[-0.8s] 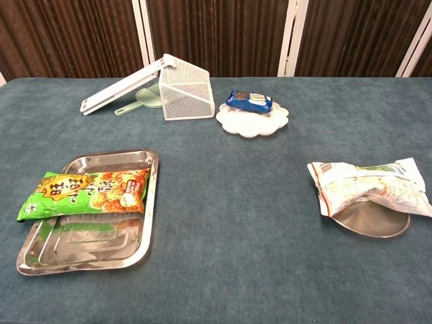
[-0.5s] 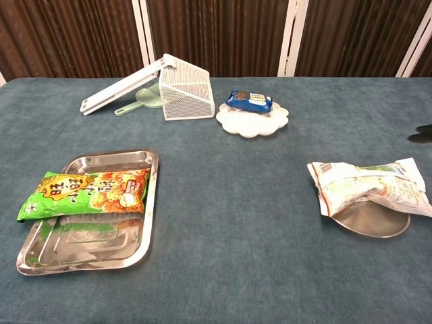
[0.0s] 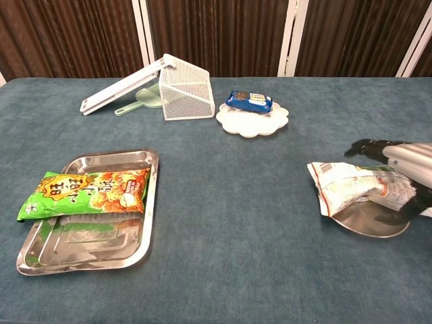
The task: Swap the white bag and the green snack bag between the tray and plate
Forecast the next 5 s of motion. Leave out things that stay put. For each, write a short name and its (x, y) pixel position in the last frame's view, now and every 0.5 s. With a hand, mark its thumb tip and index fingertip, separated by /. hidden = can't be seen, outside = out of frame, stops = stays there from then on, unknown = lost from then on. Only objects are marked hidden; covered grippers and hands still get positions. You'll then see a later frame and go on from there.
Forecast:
white snack bag: (370, 187) (325, 155) (269, 132) (232, 137) (228, 140) stops
green snack bag: (86, 194) (86, 194) (86, 194) (86, 194) (86, 194) (86, 194) (78, 188) (104, 180) (196, 196) (248, 207) (248, 207)
left robot hand: outside outside outside outside (54, 211)/(92, 150) (80, 216)/(114, 162) (83, 202)/(107, 160) (113, 187)/(131, 153) (196, 200)/(218, 159) (226, 201)/(250, 148) (194, 178)/(217, 113)
right robot hand: (376, 219)/(346, 155) (318, 174)/(303, 125) (256, 139)/(251, 104) (254, 160)/(234, 103) outside outside outside outside outside outside outside

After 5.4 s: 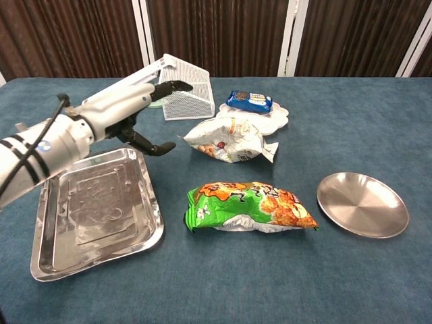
white snack bag: (228, 140) (228, 140) (227, 132) (159, 127) (90, 164) (90, 186) stops
green snack bag: (248, 207) (248, 207) (248, 207) (248, 207) (248, 207) (248, 207) (248, 207) (250, 205) (292, 177) (353, 156) (360, 193)
left robot hand: (174, 144)/(191, 88) (217, 159)/(234, 115) (226, 134)/(226, 111) (156, 131)/(156, 104) (81, 170)/(90, 132) (73, 199)/(97, 140) outside outside outside outside outside
right robot hand: outside outside outside outside outside outside (369, 243)/(325, 149) (251, 222)/(237, 171) (276, 183)/(280, 160) (340, 164)/(335, 127) (361, 203)/(325, 136)

